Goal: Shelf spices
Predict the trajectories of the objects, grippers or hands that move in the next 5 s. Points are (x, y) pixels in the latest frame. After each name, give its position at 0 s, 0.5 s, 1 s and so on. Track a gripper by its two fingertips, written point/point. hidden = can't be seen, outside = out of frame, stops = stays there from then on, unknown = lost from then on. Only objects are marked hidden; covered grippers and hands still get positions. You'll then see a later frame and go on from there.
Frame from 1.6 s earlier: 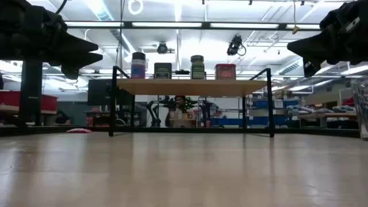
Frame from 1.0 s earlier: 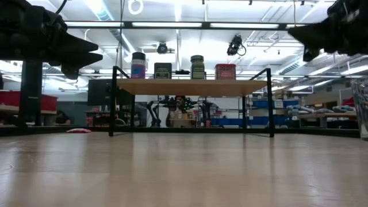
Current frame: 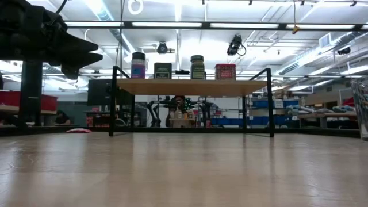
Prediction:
robot's left gripper: (102, 58)/(97, 49) (102, 58)/(97, 49) (102, 52)/(98, 42) (94, 12)/outside outside outside outside outside outside (106, 5)/outside (108, 21)/(114, 15)
robot's right gripper: outside outside outside outside outside outside/(210, 4) (216, 4)/(217, 10) (219, 16)/(222, 21) (213, 37)/(216, 41) (211, 43)/(214, 47) (217, 46)/(219, 51)

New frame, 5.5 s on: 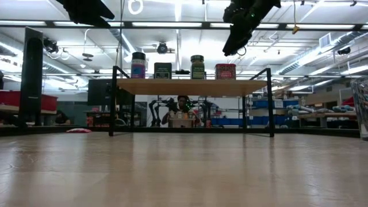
red smoked paprika tin: (225, 75) (225, 75) (225, 75) (224, 72) (223, 53) (226, 47) (241, 84) (247, 110) (243, 119) stops
robot's left gripper: (112, 28)/(115, 19) (116, 28)/(118, 14) (120, 31)/(122, 18) (120, 31)/(122, 19) (120, 32)/(122, 19) (120, 31)/(123, 18) stops
robot's right gripper: (223, 52)/(225, 56) (225, 62)/(226, 65) (224, 73)/(224, 77) (222, 75)/(221, 77) (221, 51)/(219, 55) (224, 30)/(221, 41) (237, 90)/(236, 95) (251, 111)/(250, 113) (243, 106)/(242, 110) (217, 75)/(217, 81) (189, 30)/(195, 29)

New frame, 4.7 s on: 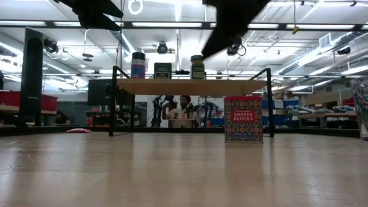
green oregano jar: (198, 71) (198, 71) (198, 71) (198, 71) (198, 71) (198, 71) (198, 71) (197, 76) (196, 83) (196, 92) (203, 112)
robot's right gripper: (202, 53)/(202, 58) (191, 34)/(199, 34) (194, 41)/(201, 45) (196, 42)/(202, 46) (191, 53)/(198, 56) (189, 64)/(196, 67) (190, 63)/(195, 66) (178, 25)/(183, 32) (167, 32)/(174, 42) (182, 70)/(193, 78) (187, 95)/(196, 99)

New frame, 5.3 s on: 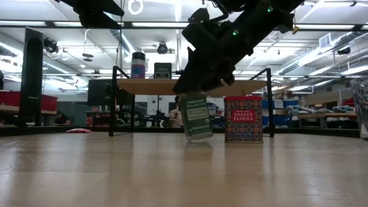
robot's left gripper: (122, 28)/(125, 15) (122, 28)/(125, 15) (122, 28)/(125, 15) (122, 29)/(125, 15) (121, 30)/(124, 17) (121, 30)/(124, 17) (121, 29)/(125, 15) (126, 32)/(132, 23) (131, 28)/(143, 25) (138, 54)/(150, 53) (142, 70)/(155, 70)
robot's right gripper: (177, 94)/(185, 97) (176, 93)/(184, 97) (167, 81)/(178, 90) (148, 33)/(159, 35) (158, 38)/(165, 38) (171, 50)/(175, 53) (172, 55)/(176, 59) (165, 42)/(170, 46) (156, 14)/(162, 18) (156, 17)/(162, 19) (156, 19)/(163, 22)

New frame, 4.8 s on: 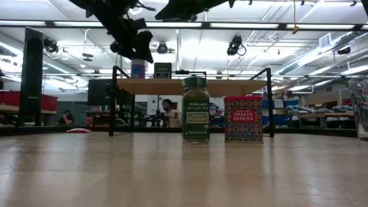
purple-labelled garlic powder bottle: (138, 68) (138, 68) (138, 68) (133, 56) (122, 54) (109, 61) (95, 68) (87, 102) (86, 109) (88, 110) (90, 110)
robot's left gripper: (141, 64)/(153, 64) (142, 71)/(154, 71) (144, 72)/(150, 72) (142, 65)/(148, 65) (131, 33)/(134, 27) (125, 51)/(128, 44) (113, 77)/(117, 70) (101, 113)/(107, 110) (102, 112)/(109, 109) (106, 107)/(114, 103) (130, 72)/(139, 63)
robot's right gripper: (156, 19)/(163, 22) (156, 19)/(163, 22) (156, 20)/(163, 22) (156, 20)/(163, 22) (157, 20)/(163, 22) (157, 20)/(163, 22) (157, 20)/(163, 22) (155, 16)/(161, 18) (155, 16)/(161, 19) (156, 19)/(162, 21) (162, 30)/(167, 33)

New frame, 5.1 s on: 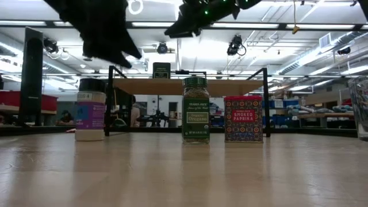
dark green black pepper tin: (162, 74) (162, 74) (162, 74) (162, 74) (161, 73) (154, 45) (144, 16) (130, 23) (136, 66) (141, 91) (137, 101)
robot's left gripper: (132, 65)/(142, 55) (123, 25)/(133, 16) (107, 24)/(117, 16) (106, 25)/(116, 17) (105, 26)/(115, 19) (104, 27)/(114, 21) (99, 21)/(112, 18) (94, 18)/(106, 14) (94, 18)/(106, 15) (95, 19)/(108, 15) (96, 20)/(109, 16)
robot's right gripper: (165, 34)/(169, 37) (173, 47)/(176, 52) (167, 60)/(170, 65) (161, 67)/(164, 72) (159, 66)/(160, 69) (151, 47)/(152, 50) outside/(146, 0) (124, 2)/(128, 9) (134, 54)/(138, 60) (140, 67)/(144, 72) (129, 92)/(134, 95)

